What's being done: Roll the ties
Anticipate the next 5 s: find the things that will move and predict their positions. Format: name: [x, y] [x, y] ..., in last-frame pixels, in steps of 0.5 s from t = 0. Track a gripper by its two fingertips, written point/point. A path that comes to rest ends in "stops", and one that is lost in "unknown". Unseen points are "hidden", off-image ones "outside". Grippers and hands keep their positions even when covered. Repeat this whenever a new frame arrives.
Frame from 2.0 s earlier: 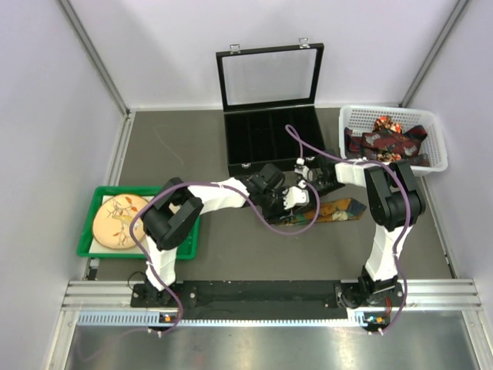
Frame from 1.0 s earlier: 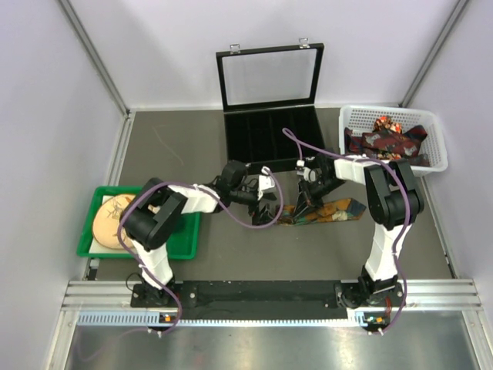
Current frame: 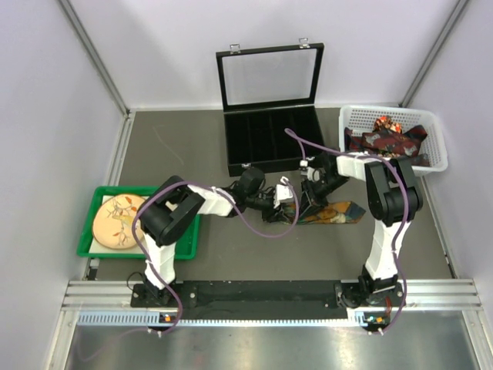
robot's left gripper: [288, 211]/[288, 219] [286, 211]/[287, 219] [283, 208]/[285, 224] [288, 204]/[291, 222] [297, 210]/[299, 219] [295, 210]/[296, 218] [296, 210]/[297, 218] [290, 203]/[293, 221] [303, 203]/[306, 221] [308, 208]/[310, 218] [288, 210]/[290, 219]
robot's right gripper: [299, 217]/[300, 218] [293, 207]/[299, 211] [293, 212]/[293, 212] [301, 213]/[301, 213] [303, 214]/[303, 214] [306, 211]/[311, 213] [301, 210]/[305, 212] [306, 211]/[306, 211] [313, 213]/[313, 213] [315, 213]/[315, 213] [302, 206]/[309, 209]

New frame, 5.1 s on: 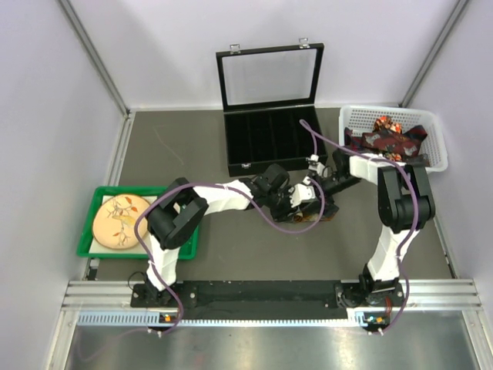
robot's left gripper: [289, 210]/[290, 219] [286, 207]/[288, 222] [294, 204]/[297, 221] [306, 208]/[307, 220] [303, 208]/[304, 217] [301, 208]/[303, 216] [298, 203]/[300, 221] [307, 201]/[310, 217] [314, 204]/[316, 215] [312, 204]/[313, 214] [312, 205]/[313, 214]
robot's right gripper: [298, 210]/[304, 214] [301, 214]/[301, 214] [309, 216]/[309, 216] [311, 217]/[311, 217] [315, 207]/[322, 210] [307, 207]/[309, 208] [311, 207]/[311, 207] [315, 208]/[315, 208] [318, 208]/[318, 208] [320, 202]/[332, 206] [315, 200]/[330, 207]

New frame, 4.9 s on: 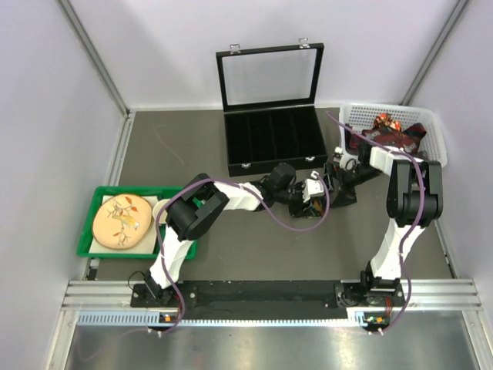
orange patterned tie: [316, 207] [316, 207] [316, 207] [315, 206] [314, 206] [314, 194] [323, 152] [316, 127] [311, 128] [309, 141] [311, 148]
robot's left gripper: [312, 205]/[313, 214] [311, 205]/[312, 214] [311, 205]/[312, 214] [311, 205]/[312, 214] [307, 199]/[310, 219] [284, 193]/[290, 215] [265, 196]/[273, 216] [246, 191]/[256, 206] [234, 191]/[246, 201] stops
robot's right gripper: [316, 199]/[331, 207] [311, 202]/[323, 206] [308, 205]/[320, 209] [313, 206]/[316, 207] [315, 206]/[315, 206] [321, 201]/[321, 201] [334, 136]/[334, 136] [325, 127]/[325, 127] [325, 121]/[325, 121] [319, 138]/[319, 138] [317, 144]/[317, 144]

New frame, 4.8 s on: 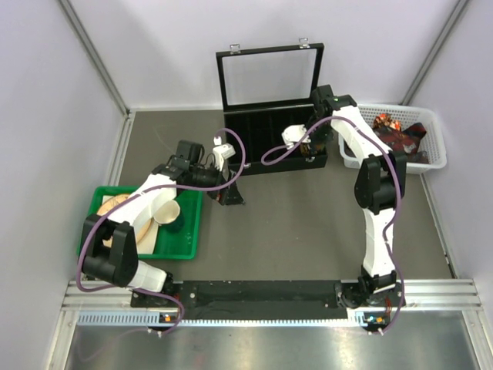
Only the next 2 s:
robot's left gripper: [233, 193]/[245, 202] [233, 193]/[244, 202] [233, 193]/[244, 202] [231, 186]/[244, 195] [220, 142]/[240, 149]
robot's right gripper: [317, 142]/[317, 142] [316, 148]/[316, 148] [318, 150]/[315, 141] [321, 131]/[318, 112] [320, 106]/[341, 84]

